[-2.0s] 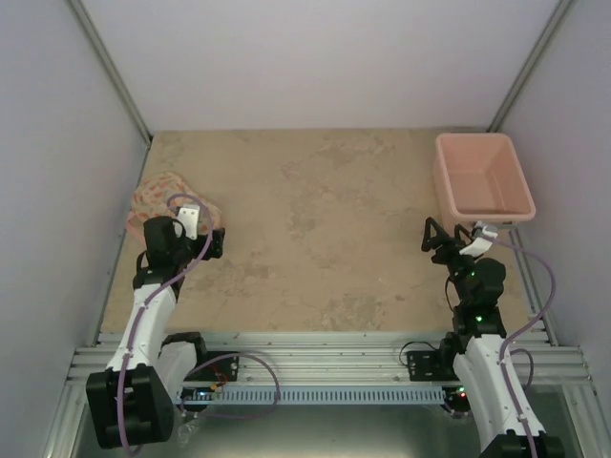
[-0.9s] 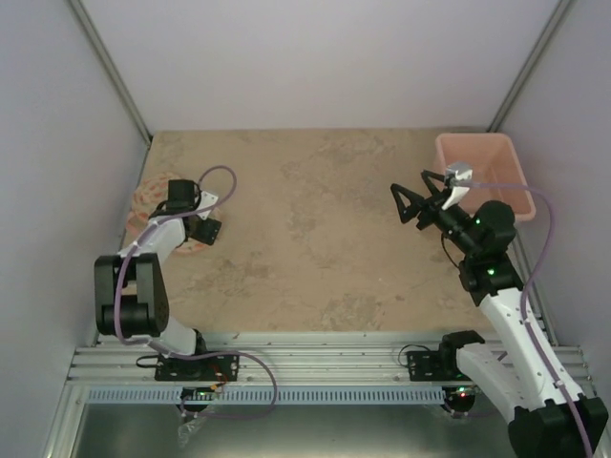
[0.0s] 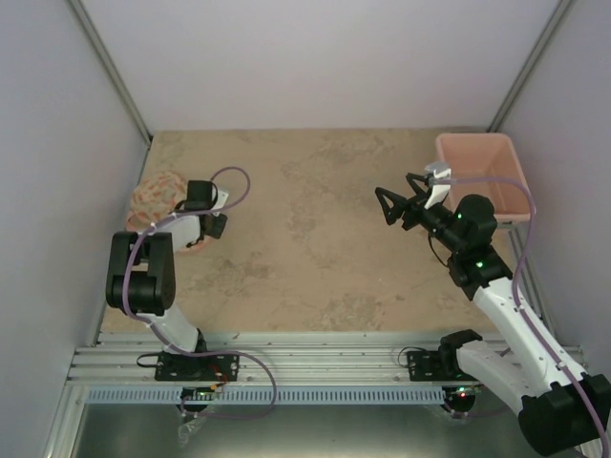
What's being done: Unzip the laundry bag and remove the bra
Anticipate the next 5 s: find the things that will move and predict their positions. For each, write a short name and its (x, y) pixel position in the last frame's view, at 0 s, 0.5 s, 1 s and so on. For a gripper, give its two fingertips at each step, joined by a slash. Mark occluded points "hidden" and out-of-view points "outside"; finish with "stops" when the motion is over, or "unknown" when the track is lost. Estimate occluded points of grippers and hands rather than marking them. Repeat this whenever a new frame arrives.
pink floral mesh laundry bag: (173, 212) (185, 216) (266, 242) (253, 259) (250, 260) (265, 245) (278, 221) (271, 220) (268, 223) (267, 226) (273, 232)
robot's left gripper: (211, 220)/(211, 220) (216, 197)/(216, 197) (238, 232)/(238, 232) (241, 251)/(241, 251) (242, 252)/(242, 252) (226, 212)/(242, 231) (249, 220)/(257, 223) (265, 220)/(270, 218) (266, 212)/(268, 211) (265, 214)/(265, 214) (268, 226)/(268, 226)
robot's right gripper: (377, 190)/(406, 176) (371, 192)/(398, 172) (304, 257)/(309, 216) (271, 275)/(272, 236) (267, 265)/(267, 252) (282, 227)/(283, 226) (292, 212)/(293, 210) (282, 210)/(283, 208) (278, 212)/(279, 211) (278, 213)/(279, 212) (286, 221)/(287, 220)

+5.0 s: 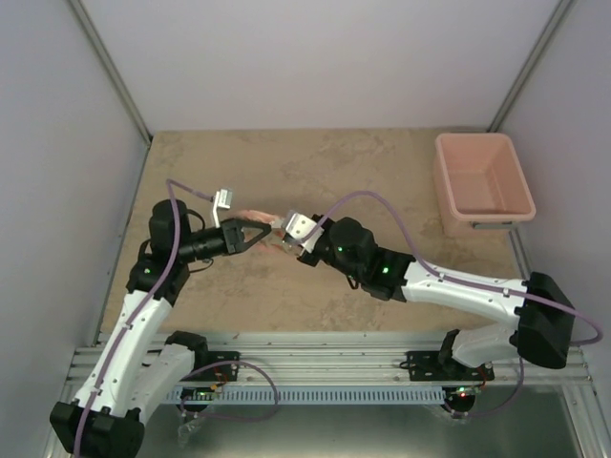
pink floral mesh laundry bag: (274, 233) (293, 235) (299, 251) (296, 263) (294, 257) (287, 256) (299, 264) (277, 269) (258, 254) (263, 255) (272, 260)
robot's left gripper: (268, 227)/(268, 227) (265, 230)/(265, 230) (260, 232)/(260, 232) (260, 233)/(260, 233) (260, 231)/(260, 231) (256, 229)/(256, 229) (255, 236)/(255, 236) (252, 231)/(252, 231) (250, 225)/(250, 225) (250, 226)/(250, 226) (248, 232)/(248, 232)
robot's right gripper: (287, 222)/(288, 220) (309, 222)/(310, 221) (294, 265)/(304, 225) (258, 253)/(270, 210) (261, 246)/(277, 221) (285, 226)/(286, 224) (323, 231)/(324, 230) (297, 257)/(306, 220) (276, 247)/(277, 204) (266, 238)/(264, 223) (288, 229)/(288, 227)

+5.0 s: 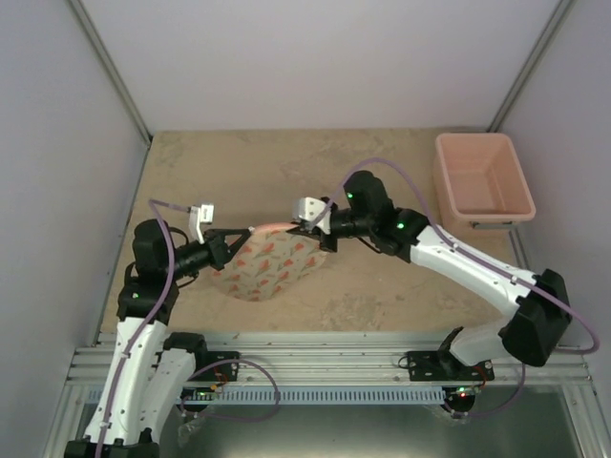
pink floral mesh laundry bag: (270, 260) (284, 257) (272, 254) (262, 254) (263, 263) (261, 243) (295, 251) (297, 261) (290, 284) (285, 288) (281, 287)
navy blue bra: hidden hidden hidden (265, 261) (266, 269) (267, 248) (299, 254) (295, 262) (298, 287) (293, 289) (288, 290)
robot's left gripper: (248, 232)/(248, 232) (245, 235)/(245, 235) (247, 239)/(247, 239) (248, 237)/(248, 237) (247, 238)/(247, 238) (245, 234)/(245, 234) (237, 229)/(237, 229) (245, 254)/(245, 254) (241, 244)/(241, 244) stops
robot's right gripper: (289, 229)/(289, 227) (330, 224)/(330, 222) (313, 257)/(320, 233) (263, 255)/(271, 215) (245, 261)/(258, 228) (262, 239)/(263, 238) (309, 241)/(309, 241) (302, 267)/(305, 253) (261, 274)/(269, 234) (237, 266)/(254, 229) (240, 261)/(254, 242)

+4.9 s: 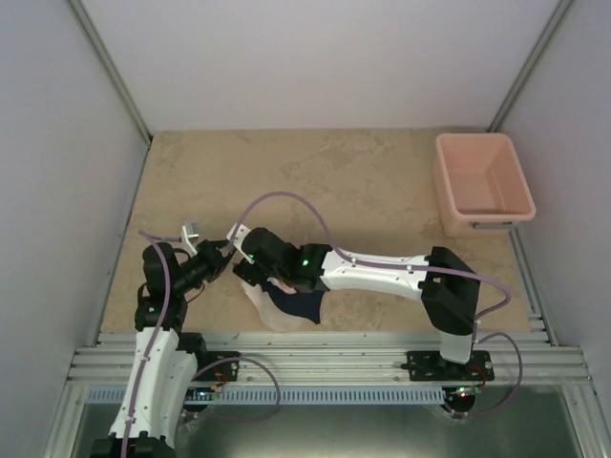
pink floral mesh laundry bag: (280, 288) (291, 280) (311, 280) (319, 276) (316, 272) (305, 279) (286, 292) (290, 287) (290, 286) (288, 281) (291, 264)
navy blue bra: (287, 291) (296, 283) (319, 282) (326, 278) (322, 275) (308, 280) (289, 298) (292, 294) (292, 294) (292, 292) (297, 287)
robot's left gripper: (238, 241)/(238, 241) (240, 250)/(240, 250) (253, 265)/(253, 265) (262, 266)/(262, 266) (231, 260)/(240, 240) (211, 248)/(221, 229) (207, 247)/(217, 229) stops
robot's right gripper: (235, 264)/(254, 239) (268, 253)/(269, 252) (296, 255)/(297, 253) (301, 254)/(302, 252) (294, 249)/(295, 247) (260, 257)/(267, 244) (246, 305)/(248, 265) (310, 319)/(301, 282) (299, 295)/(297, 288) (291, 248)/(291, 247) (296, 213)/(296, 212)

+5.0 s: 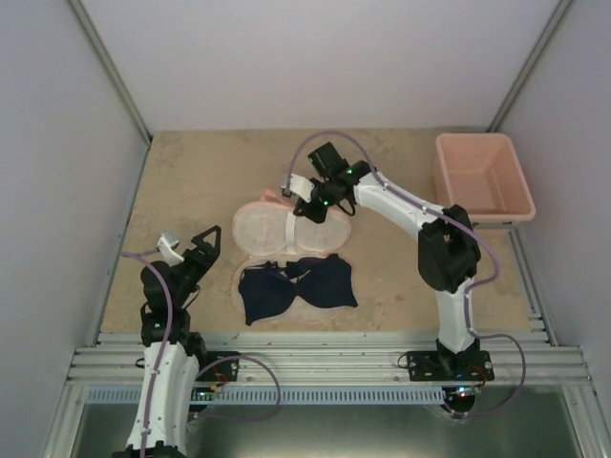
pink plastic bin: (482, 183) (482, 183) (482, 183) (479, 183) (446, 180) (403, 191) stops
robot's left gripper: (207, 243)/(218, 227) (207, 243)/(218, 227) (207, 242)/(218, 227) (207, 242)/(218, 227) (207, 242)/(218, 227) (208, 243)/(219, 228) (235, 269)/(248, 252) (238, 298)/(256, 278) (242, 295)/(254, 281) (249, 285)/(249, 285) (250, 282)/(250, 282)
robot's right gripper: (296, 214)/(296, 213) (306, 182)/(327, 158) (442, 142)/(467, 140) (446, 163)/(452, 163) (403, 181)/(407, 180) (388, 195)/(395, 190) (346, 224)/(372, 210) (326, 290)/(350, 282) (327, 291)/(347, 284) (337, 282)/(363, 276) (341, 280)/(343, 279)

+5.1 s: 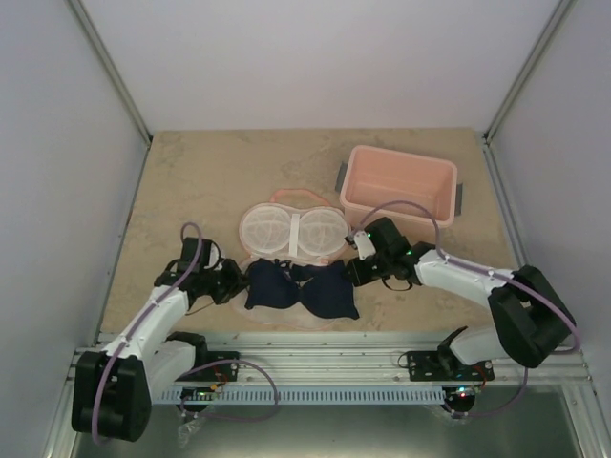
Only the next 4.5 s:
navy blue bra: (301, 288) (307, 242) (345, 179) (412, 135) (419, 154) (399, 180) (393, 184) (393, 190) (391, 197) (391, 197)
robot's left gripper: (251, 280)/(251, 280) (259, 239)/(259, 239) (268, 159)/(268, 159) (353, 121)/(353, 121) (374, 135)/(374, 135) (356, 171)/(356, 171) (352, 169)/(352, 169) (347, 169)/(355, 172) (338, 142)/(364, 156) (266, 140)/(298, 148)
robot's right gripper: (343, 275)/(343, 275) (344, 230)/(344, 229) (402, 146)/(403, 145) (476, 126)/(478, 126) (468, 143)/(469, 143) (436, 175)/(437, 175) (431, 175)/(433, 176) (437, 169)/(449, 170) (417, 153)/(442, 149) (326, 196)/(350, 167)

